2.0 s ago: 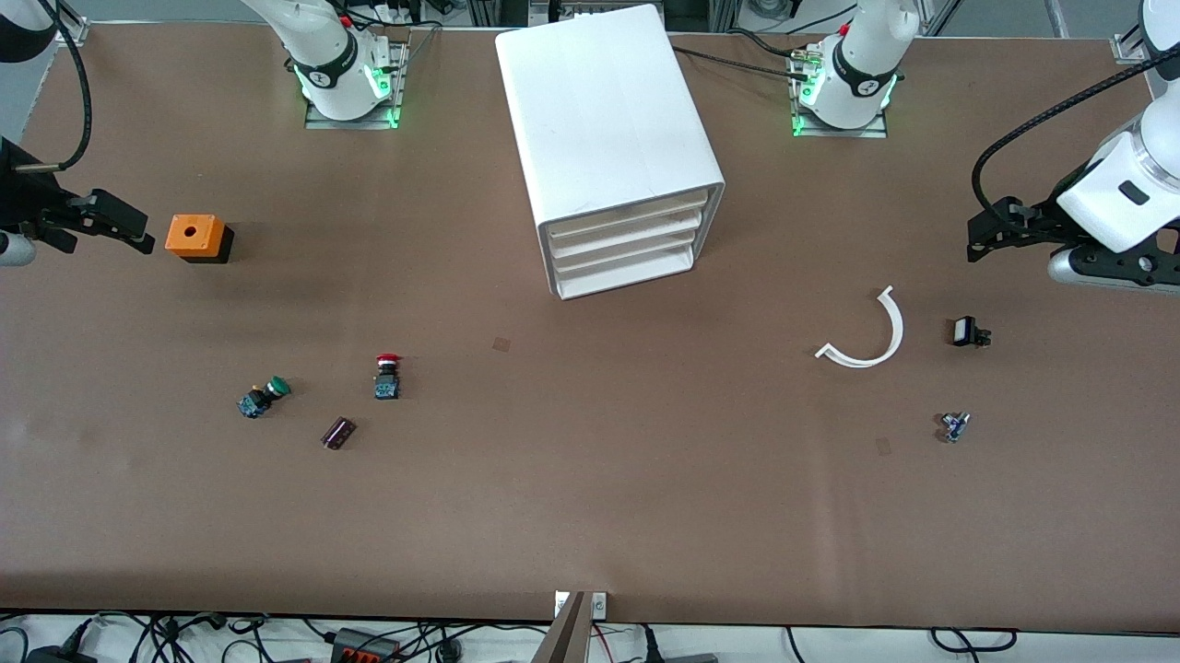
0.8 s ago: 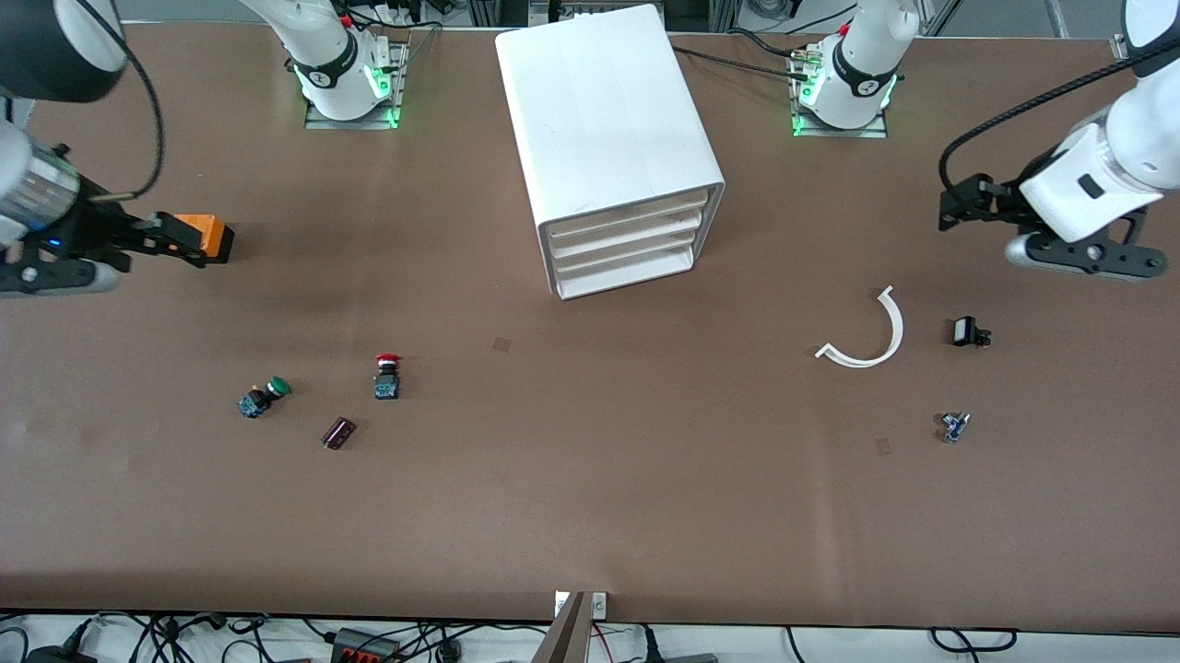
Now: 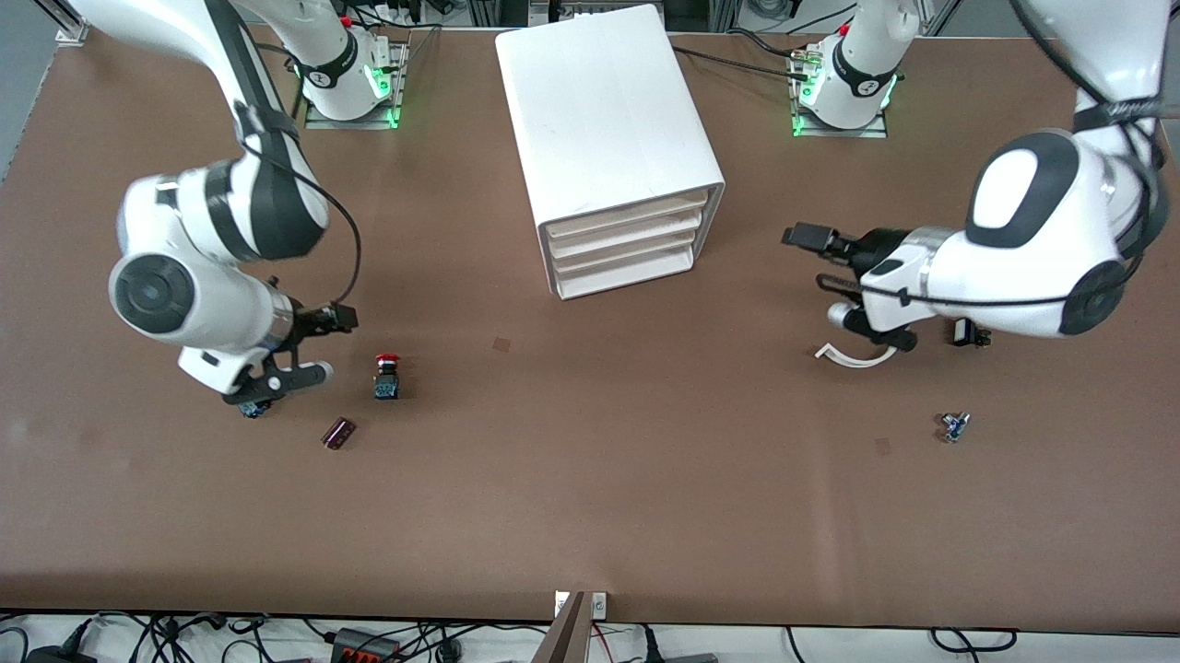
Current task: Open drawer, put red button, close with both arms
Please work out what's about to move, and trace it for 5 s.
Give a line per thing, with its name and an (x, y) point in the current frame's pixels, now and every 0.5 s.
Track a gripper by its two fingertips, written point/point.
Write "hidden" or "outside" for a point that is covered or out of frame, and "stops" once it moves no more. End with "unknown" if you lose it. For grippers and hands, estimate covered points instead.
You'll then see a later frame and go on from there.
red push button: (387, 378) (387, 378) (387, 378) (387, 378) (389, 380) (393, 387) (472, 357) (524, 331) hidden hidden hidden
white plastic drawer: (619, 184) (619, 184) (619, 184) (619, 184) (620, 187) (621, 195) (631, 238) (635, 251) stops
robot's left gripper: (786, 235)/(831, 255) (730, 276)/(759, 302) (696, 265)/(713, 294) (662, 232)/(679, 261) (664, 230)/(673, 247) (666, 240)/(669, 246) (682, 293)/(685, 298) (692, 306)/(700, 322) (740, 292)/(762, 330) (804, 298)/(845, 330) (894, 330)/(954, 356)
robot's right gripper: (284, 340)/(342, 326) (341, 382)/(391, 370) (358, 387)/(406, 378) (362, 378)/(406, 371) (368, 390)/(389, 387) (387, 407)/(411, 400) (464, 381)/(487, 370) (526, 355)/(549, 343) (600, 307)/(622, 295) (622, 285)/(643, 274) (611, 279)/(632, 269)

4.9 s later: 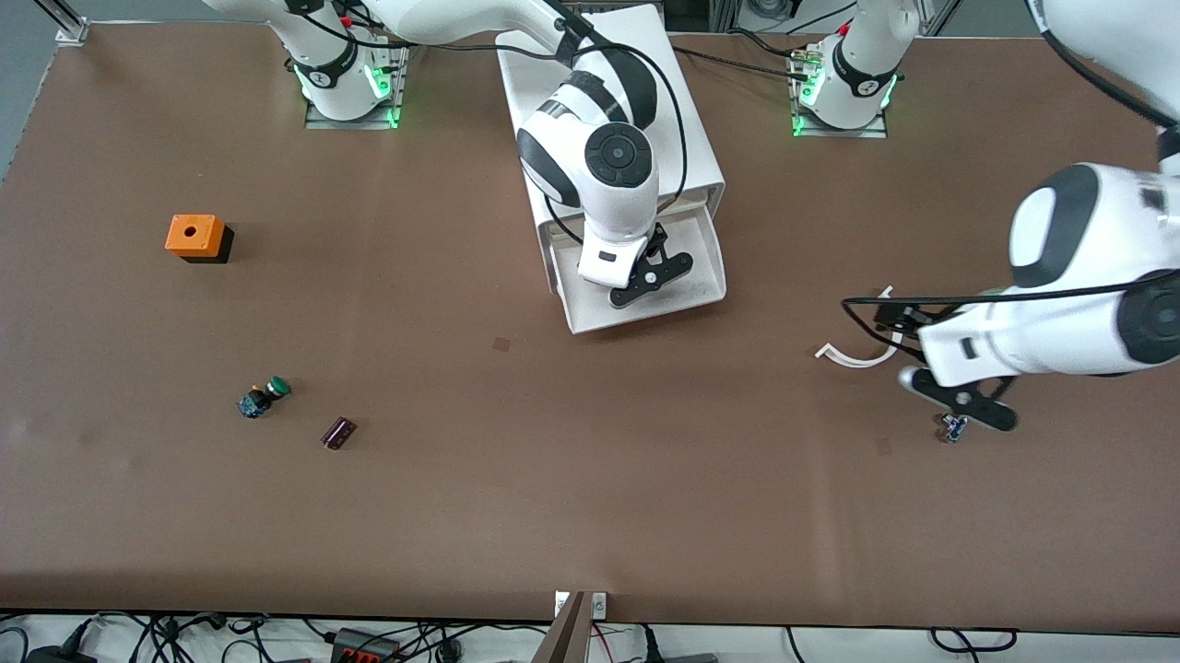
red push button: hidden hidden hidden (631, 278) (631, 278) (631, 278) (631, 278) (628, 271) (619, 238) (617, 229) (614, 221)
white plastic drawer: (636, 252) (636, 252) (636, 252) (636, 252) (636, 252) (636, 252) (636, 252) (634, 244) (625, 208) (622, 197) (620, 186)
robot's left gripper: (881, 325)/(939, 352) (926, 341)/(991, 365) (918, 345)/(983, 363) (907, 347)/(973, 359) (889, 358)/(955, 372) (780, 391)/(842, 393) (656, 375)/(712, 373) (627, 336)/(678, 332) (621, 274)/(671, 267) (615, 259)/(666, 254) (616, 250)/(665, 245)
robot's right gripper: (611, 279)/(632, 268) (613, 284)/(633, 273) (602, 293)/(648, 273) (491, 358)/(554, 347) (328, 393)/(392, 386) (204, 372)/(271, 372) (94, 333)/(164, 337) (73, 295)/(145, 297) (95, 265)/(163, 266) (96, 251)/(166, 252) (91, 251)/(161, 252)

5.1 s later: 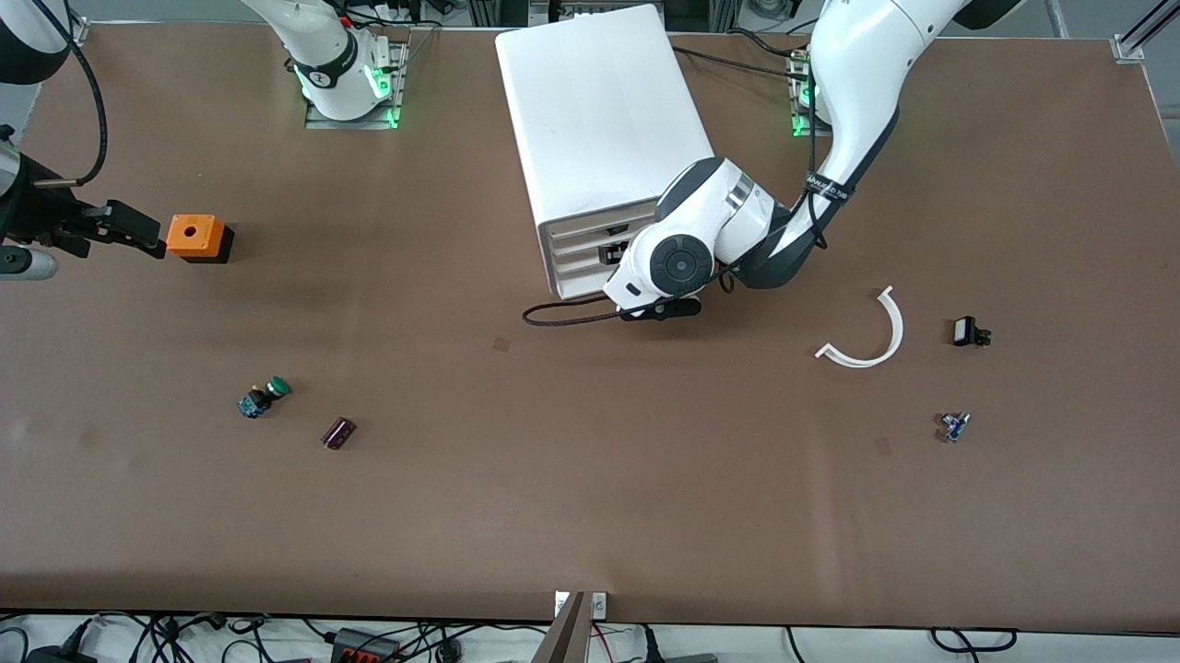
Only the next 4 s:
robot's left gripper: (616, 250)/(666, 245) (677, 312)/(731, 305) (817, 329)/(878, 333) (966, 262)/(1039, 274) (990, 202)/(1063, 216) (993, 216)/(1068, 229) stops

